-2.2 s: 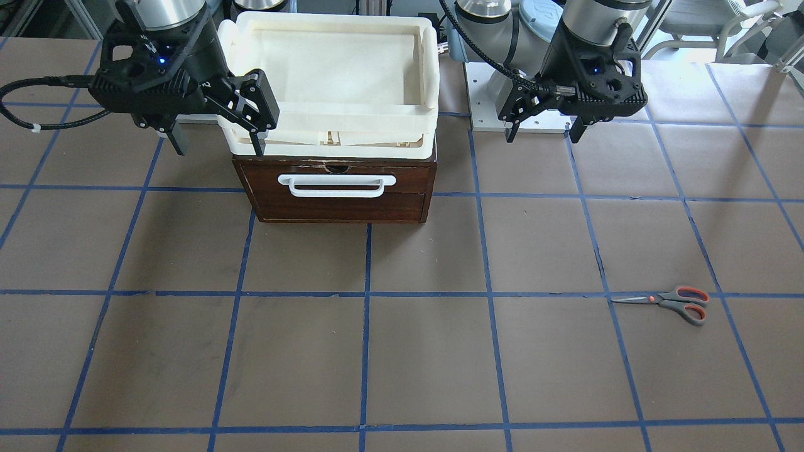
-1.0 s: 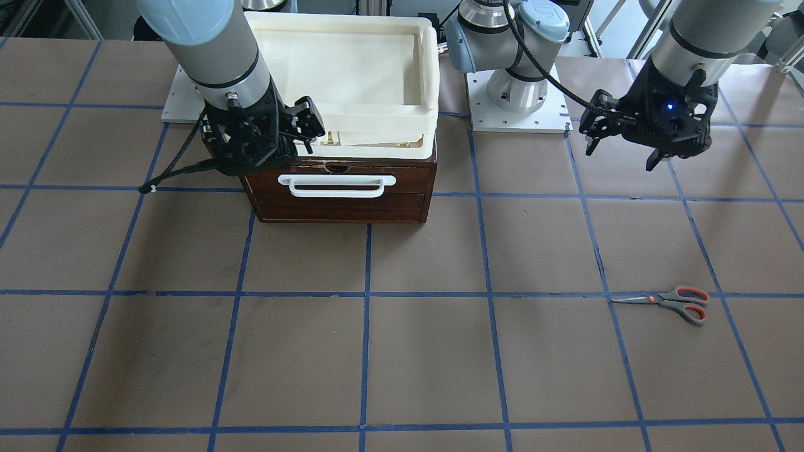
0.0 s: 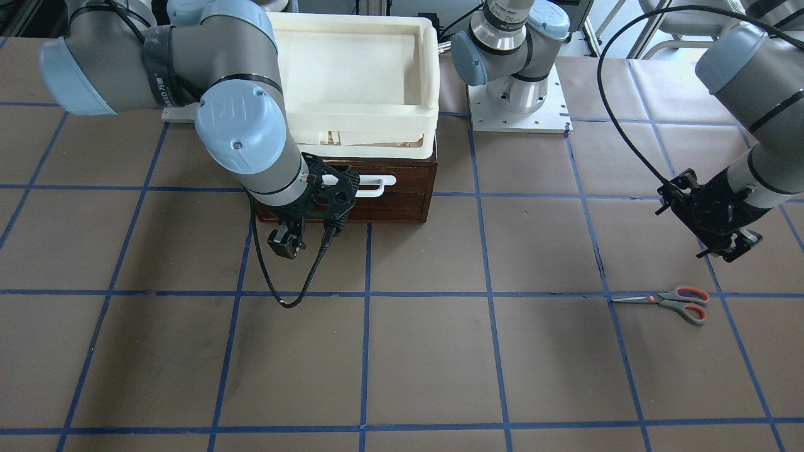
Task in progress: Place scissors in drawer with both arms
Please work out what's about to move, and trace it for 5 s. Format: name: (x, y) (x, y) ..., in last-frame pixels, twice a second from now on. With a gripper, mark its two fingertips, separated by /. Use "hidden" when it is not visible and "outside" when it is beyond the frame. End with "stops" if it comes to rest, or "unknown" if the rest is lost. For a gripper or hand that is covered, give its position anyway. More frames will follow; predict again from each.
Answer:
wooden drawer with white handle: (335, 158) (335, 158) (335, 158) (335, 158) (335, 158) (335, 158) (335, 158) (335, 160) (335, 164) (336, 173) (337, 184)
robot's left gripper: (696, 250)/(658, 212) (708, 280)/(674, 240) (702, 303)/(681, 259) (686, 320)/(676, 277) (675, 316)/(669, 275) (671, 320)/(666, 279) (671, 320)/(664, 280) (668, 318)/(662, 283) (666, 314)/(662, 290) (666, 310)/(664, 295) (668, 310)/(665, 295)
robot's right gripper: (318, 193)/(299, 240) (329, 196)/(322, 244) (337, 191)/(337, 239) (334, 187)/(336, 234) (332, 185)/(333, 233) (333, 184)/(334, 232) (333, 187)/(335, 233) (334, 196)/(335, 240) (337, 206)/(336, 239) (341, 219)/(340, 250) (346, 234)/(345, 266)

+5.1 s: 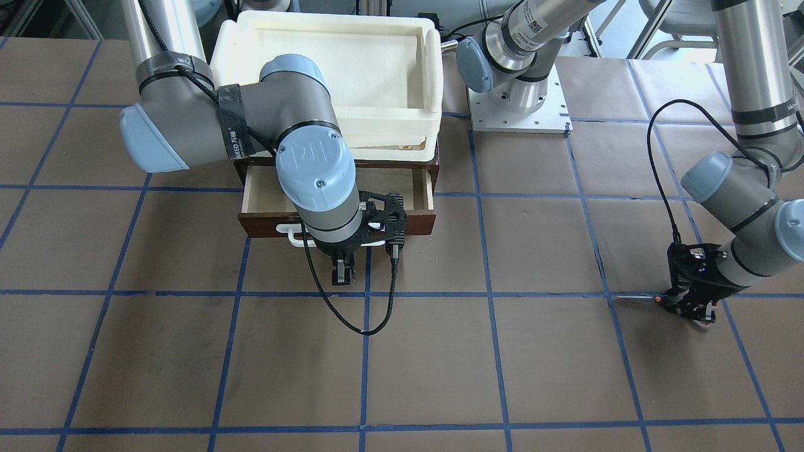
grey and orange scissors: (676, 301) (684, 297) (701, 273) (718, 250) (713, 214) (705, 180) (628, 182) (557, 182) (497, 189) (447, 202) (397, 216)
wooden drawer with white handle: (337, 187) (337, 197) (337, 207) (337, 217) (336, 222) stops
robot's left gripper: (668, 310)/(666, 296) (677, 310)/(674, 296) (697, 292)/(694, 277) (710, 260)/(707, 243) (711, 214)/(708, 197) (695, 189)/(693, 172) (620, 189)/(617, 172) (521, 190)/(520, 172) (435, 210)/(433, 192) (387, 224)/(385, 207) (371, 228)/(370, 212)
robot's right gripper: (347, 238)/(346, 270) (347, 254)/(346, 286) (345, 265)/(345, 297) (347, 279)/(346, 310) (340, 293)/(338, 326) (335, 296)/(331, 332) (295, 252)/(271, 305) (235, 182)/(178, 224) (233, 153)/(163, 163) (258, 149)/(193, 138) (264, 156)/(197, 147)

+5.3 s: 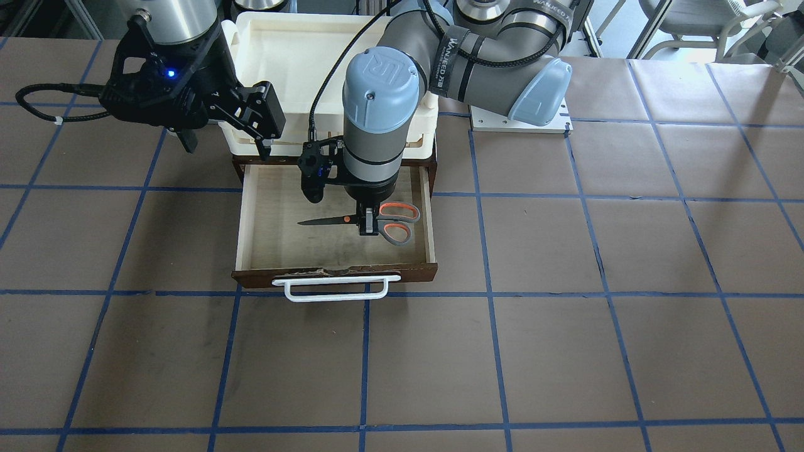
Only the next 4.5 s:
robot's left gripper: (364, 229)/(363, 213) (358, 233)/(358, 217) (358, 235)/(358, 218) (360, 235)/(358, 202) (414, 217)/(401, 176) (482, 170)/(444, 127) (548, 151)/(489, 127) (578, 151)/(514, 143) stops

